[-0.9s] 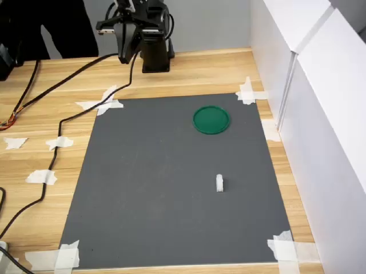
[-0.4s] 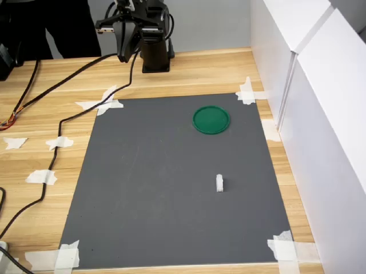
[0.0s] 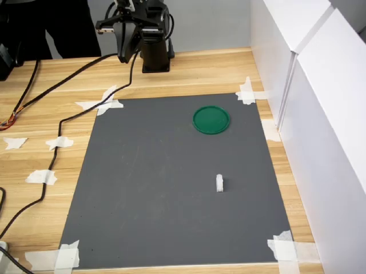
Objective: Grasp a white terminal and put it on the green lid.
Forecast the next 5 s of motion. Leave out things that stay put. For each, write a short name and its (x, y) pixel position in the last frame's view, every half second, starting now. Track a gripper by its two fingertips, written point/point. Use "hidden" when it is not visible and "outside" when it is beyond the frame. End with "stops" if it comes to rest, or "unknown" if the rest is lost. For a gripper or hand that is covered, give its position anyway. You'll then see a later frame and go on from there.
white terminal block: (220, 183) (220, 183) (220, 183) (220, 183) (220, 183) (220, 183) (220, 183) (220, 183) (220, 183) (219, 179) (214, 161)
gripper: (124, 61)/(124, 61) (124, 61)/(124, 61) (124, 63)/(124, 63) (125, 67)/(125, 67) (140, 77)/(133, 78) (167, 79)/(134, 87) (219, 122)/(182, 133) (238, 167)/(203, 175) (237, 177)/(204, 184) (233, 181)/(208, 186) (222, 180)/(216, 182)

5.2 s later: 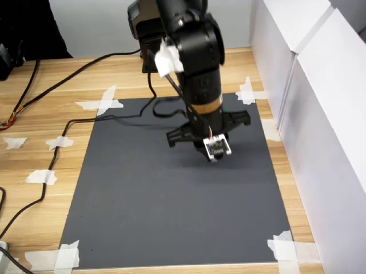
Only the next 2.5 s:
white terminal block: (213, 154) (209, 100) (209, 110) (208, 115) stops
gripper: (217, 159)/(211, 161) (209, 101)/(205, 103) (209, 110)/(205, 112) (218, 108)/(201, 118) (178, 92)/(157, 97) (123, 64)/(123, 64)

